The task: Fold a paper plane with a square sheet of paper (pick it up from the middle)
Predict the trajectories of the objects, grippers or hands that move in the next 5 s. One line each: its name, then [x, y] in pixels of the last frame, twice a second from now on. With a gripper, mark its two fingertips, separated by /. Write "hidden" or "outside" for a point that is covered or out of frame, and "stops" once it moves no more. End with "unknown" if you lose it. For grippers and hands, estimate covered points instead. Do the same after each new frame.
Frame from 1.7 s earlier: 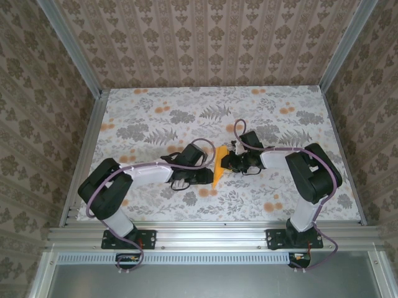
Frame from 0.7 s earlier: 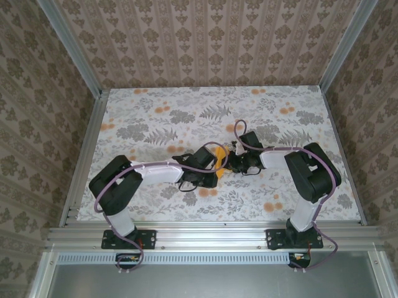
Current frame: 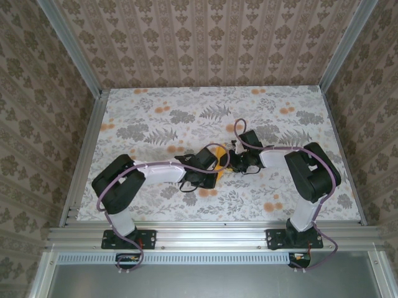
robot's left gripper: [212, 184]/[212, 184] [211, 183]/[211, 183] [211, 183]/[211, 183] [209, 184]/[214, 185] [203, 172]/[209, 171] [207, 173]/[212, 171] [213, 171]/[215, 170] [216, 172]/[218, 171] [218, 171]/[219, 171] [214, 178]/[219, 178] [213, 179]/[216, 180]

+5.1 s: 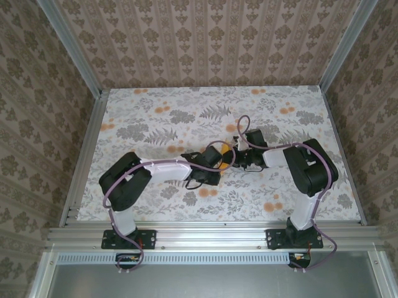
robot's left gripper: [213, 179]/[216, 180] [213, 179]/[215, 180] [213, 178]/[219, 179] [216, 170]/[217, 170] [218, 170]/[220, 170] [221, 169]/[222, 169] [221, 167]/[223, 167] [224, 171]/[226, 171] [223, 173]/[224, 173] [223, 174]/[224, 174] [219, 168]/[222, 168]

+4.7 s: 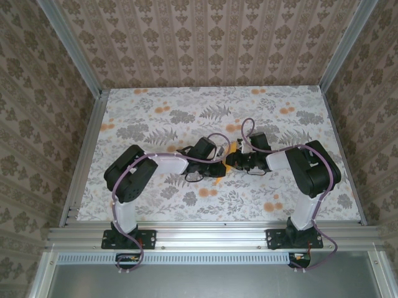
robot's right gripper: [224, 162]/[225, 163] [225, 163]/[226, 163] [224, 162]/[226, 163] [225, 163]/[226, 163] [225, 163]/[226, 163] [230, 160]/[233, 162] [232, 157]/[233, 158] [227, 165]/[228, 165] stops

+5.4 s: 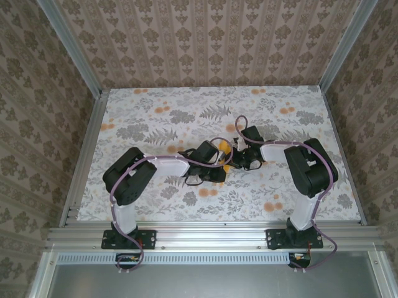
robot's left gripper: [222, 179]/[224, 180] [221, 183]/[222, 183] [220, 186]/[221, 186] [220, 176]/[221, 175] [218, 174]/[218, 174] [219, 171]/[220, 171] [216, 172]/[217, 172] [217, 172]/[217, 172] [217, 172]/[217, 172] [216, 166]/[218, 166] [222, 172]/[224, 171]
robot's right gripper: [225, 164]/[226, 164] [225, 164]/[225, 164] [224, 163]/[225, 164] [224, 163]/[225, 163] [224, 162]/[224, 163] [223, 162]/[224, 162] [222, 161]/[224, 162] [218, 152]/[220, 153] [216, 153]/[217, 154] [218, 155]/[220, 156] [221, 158]/[222, 159]

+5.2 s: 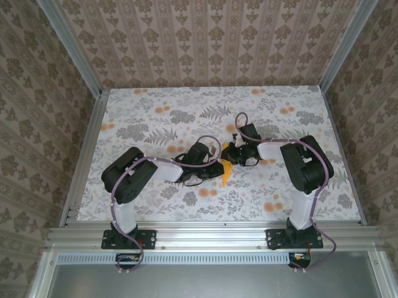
robot's right gripper: [221, 158]/[222, 159] [221, 158]/[222, 159] [223, 153]/[224, 154] [222, 164]/[223, 164] [221, 166]/[222, 167] [225, 159]/[227, 160] [228, 159]/[229, 160] [228, 159]/[229, 160] [222, 163]/[223, 164] [222, 159]/[222, 160] [228, 145]/[229, 146]

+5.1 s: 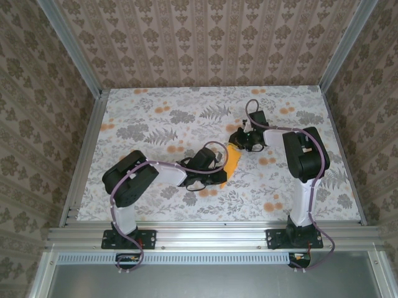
orange folded paper: [231, 163] [230, 167] [229, 169] [229, 169] [226, 168] [221, 166] [220, 166] stops
robot's left gripper: [226, 179]/[226, 179] [220, 175]/[228, 176] [219, 167]/[231, 171] [220, 168]/[231, 172] [218, 170]/[219, 170] [208, 169]/[208, 169] [209, 170]/[209, 170] [209, 170]/[209, 170] [209, 170]/[209, 170] [209, 170]/[209, 170] [200, 164]/[204, 162]
robot's right gripper: [229, 142]/[230, 143] [239, 128]/[248, 134] [266, 147]/[281, 160] [266, 152]/[280, 165] [261, 153]/[274, 164] [234, 165]/[246, 169] [220, 173]/[232, 175] [218, 169]/[231, 172] [214, 173]/[225, 176] [211, 176]/[221, 179] [213, 177]/[223, 180]

